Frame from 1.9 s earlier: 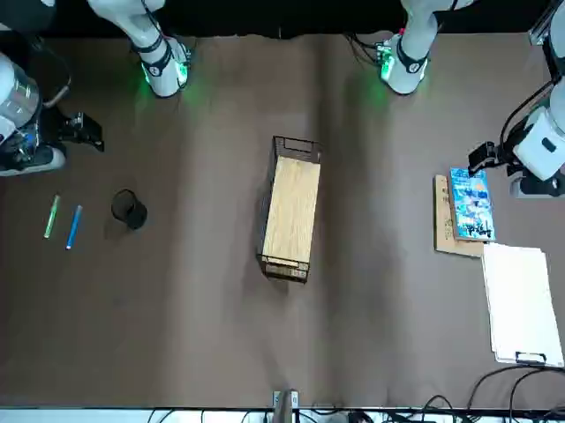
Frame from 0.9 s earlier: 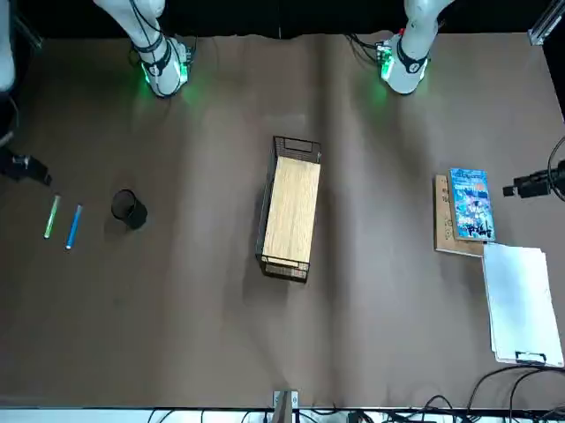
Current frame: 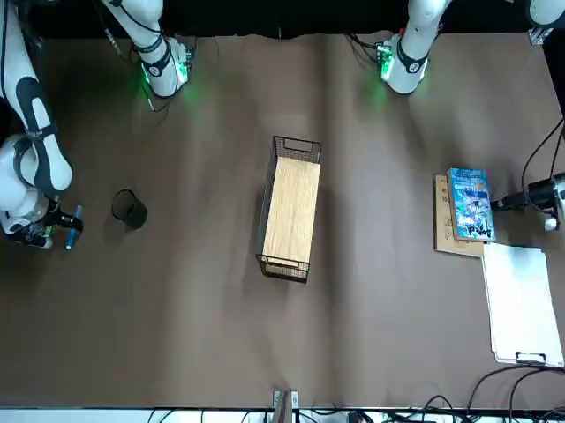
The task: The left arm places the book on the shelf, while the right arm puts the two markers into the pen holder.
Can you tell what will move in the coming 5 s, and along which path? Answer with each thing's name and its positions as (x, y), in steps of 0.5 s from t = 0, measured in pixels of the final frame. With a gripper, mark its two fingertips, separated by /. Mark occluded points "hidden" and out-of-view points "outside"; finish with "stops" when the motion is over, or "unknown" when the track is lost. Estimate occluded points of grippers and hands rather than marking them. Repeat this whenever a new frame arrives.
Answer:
blue illustrated book: (471, 204) (471, 204) (470, 204) (471, 205) (477, 205) (483, 213) (484, 216) (443, 188) (386, 191) (359, 181) (331, 178)
blue marker: (74, 227) (74, 227) (74, 227) (76, 229) (84, 230) (100, 219) (110, 206) (117, 207) (127, 209) (125, 202) (130, 209)
left gripper: (81, 229)/(81, 223) (80, 227)/(80, 221) (79, 234)/(79, 227) (81, 237)/(81, 230) (86, 238)/(86, 230) (103, 227)/(102, 220) (110, 213)/(112, 206) (111, 213)/(115, 205) (115, 219)/(115, 198) (102, 227)/(102, 204) (59, 227)/(64, 210)
right gripper: (490, 210)/(490, 204) (488, 215)/(488, 210) (484, 217)/(484, 212) (488, 216)/(488, 212) (497, 214)/(496, 210) (504, 214)/(503, 210) (508, 215)/(507, 210) (468, 200)/(467, 194) (410, 204)/(409, 198) (382, 197)/(380, 191) (353, 195)/(351, 190)

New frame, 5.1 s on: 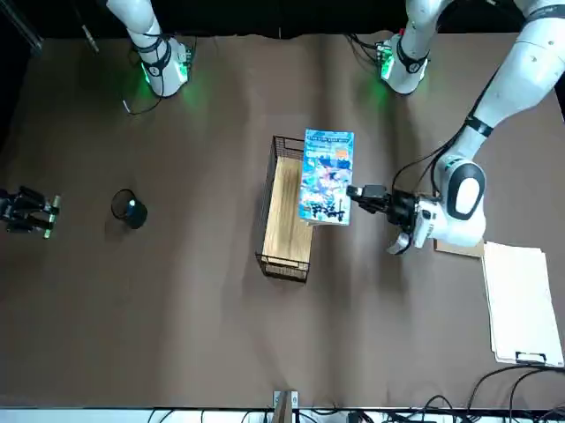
blue illustrated book: (327, 177) (318, 182) (310, 186) (303, 195) (301, 201) (300, 207) (304, 209) stops
green marker: (52, 217) (52, 217) (52, 217) (52, 217) (53, 218) (55, 220) (64, 215) (74, 203) (95, 205) (109, 211) (120, 211)
left gripper: (53, 226)/(58, 211) (49, 225)/(51, 214) (44, 223)/(44, 218) (52, 224)/(53, 219) (55, 225)/(55, 220) (57, 226)/(57, 221) (66, 222)/(67, 217) (74, 210)/(76, 203) (90, 212)/(94, 204) (100, 219)/(105, 209) (102, 224)/(101, 200)
right gripper: (349, 195)/(347, 189) (341, 198)/(339, 193) (333, 202)/(332, 197) (325, 209)/(324, 205) (324, 214)/(323, 206) (323, 219)/(324, 207) (326, 223)/(326, 210) (325, 222)/(321, 209) (338, 227)/(335, 214) (372, 235)/(369, 220) (388, 231)/(387, 223)

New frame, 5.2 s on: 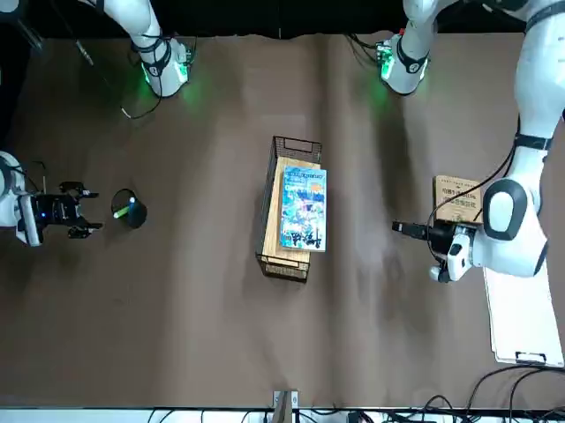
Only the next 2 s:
left gripper: (102, 226)/(98, 195) (82, 218)/(79, 189) (76, 202)/(89, 183) (81, 185)/(88, 176) (81, 173)/(81, 166)
right gripper: (393, 228)/(393, 224) (436, 227)/(435, 221) (478, 196)/(475, 189) (474, 191)/(470, 184) (455, 190)/(452, 183)

